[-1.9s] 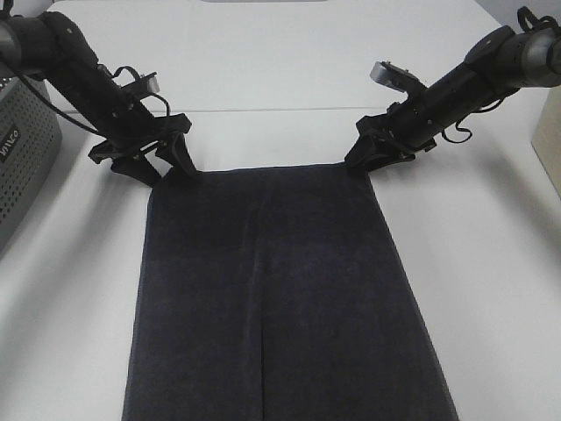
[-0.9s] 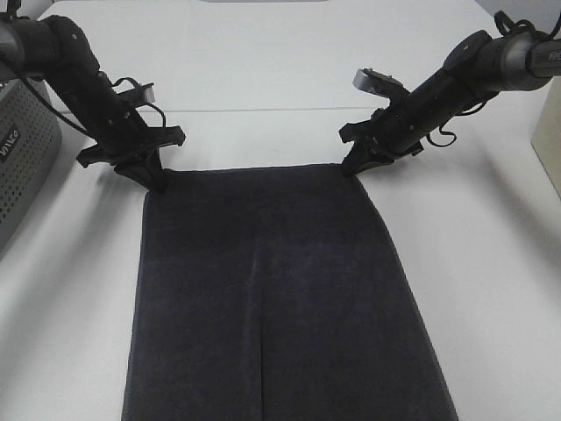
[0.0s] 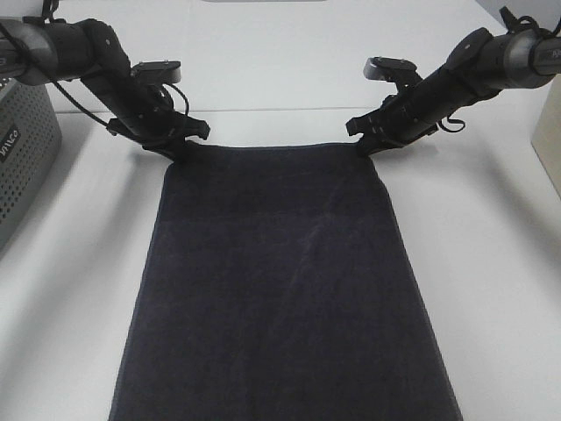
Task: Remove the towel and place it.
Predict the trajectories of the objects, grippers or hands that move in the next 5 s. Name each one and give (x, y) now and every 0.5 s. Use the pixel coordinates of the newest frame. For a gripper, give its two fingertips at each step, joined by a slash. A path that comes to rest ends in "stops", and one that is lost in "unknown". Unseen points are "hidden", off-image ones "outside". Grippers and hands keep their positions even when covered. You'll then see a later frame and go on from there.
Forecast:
dark navy towel: (280, 295) (290, 285) (299, 278) (304, 280) stops
left gripper: (179, 160)/(185, 157) (194, 129)/(202, 125) (206, 118)/(213, 114) (213, 129)/(221, 124) (214, 132)/(222, 126) (210, 127)/(217, 120) (208, 126)/(216, 120) (208, 126)/(216, 120) (208, 126)/(216, 120) (207, 124)/(216, 117) (210, 119)/(219, 112)
right gripper: (358, 150)/(363, 155) (362, 122)/(368, 128) (362, 102)/(369, 107) (358, 101)/(365, 107) (354, 109)/(361, 115) stops

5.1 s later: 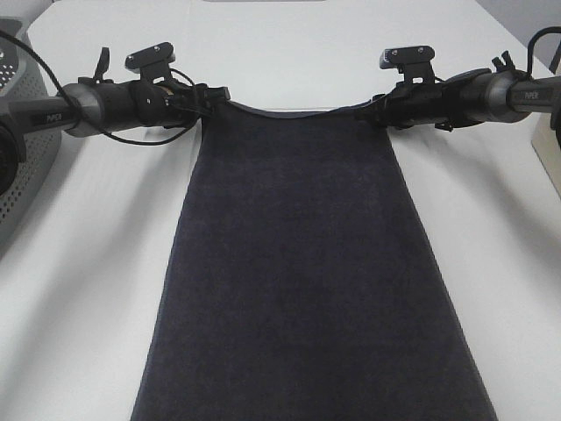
dark navy towel: (304, 282) (284, 278) stops
left gripper: (211, 118)/(220, 111) (182, 107)/(190, 99) (183, 115)/(191, 109) (190, 123)/(198, 117) (166, 118)/(193, 113) (155, 160)/(187, 158) (146, 210)/(182, 210) (134, 275)/(173, 278) (122, 340)/(163, 345) (123, 359)/(164, 364) (121, 340)/(151, 340)
right gripper: (354, 111)/(361, 118) (353, 112)/(362, 121) (355, 104)/(367, 113) (355, 95)/(371, 107) (376, 106)/(392, 106) (406, 151)/(427, 151) (437, 201)/(464, 203) (408, 239)/(426, 244) (378, 278)/(389, 286) (366, 305)/(374, 316) (370, 296)/(379, 307)

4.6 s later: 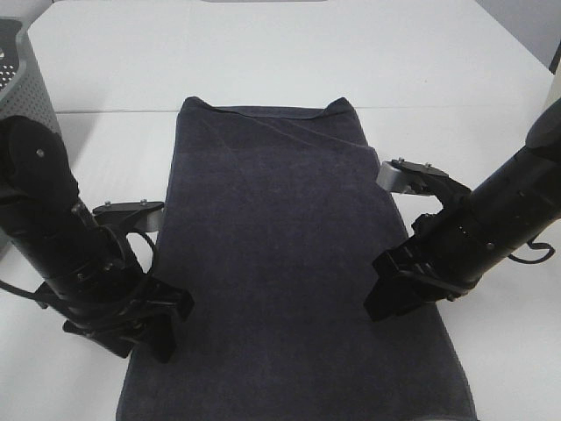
left gripper: (124, 356)/(166, 361) (120, 336)/(148, 335) (116, 315)/(130, 308) (106, 359)/(138, 343) (115, 388)/(151, 371) (89, 303)/(110, 292) outside outside outside outside outside
right gripper: (366, 309)/(374, 320) (371, 293)/(380, 304) (376, 277)/(385, 287) (410, 345)/(422, 356) (416, 355)/(428, 366) (419, 311)/(430, 322) outside outside outside outside outside

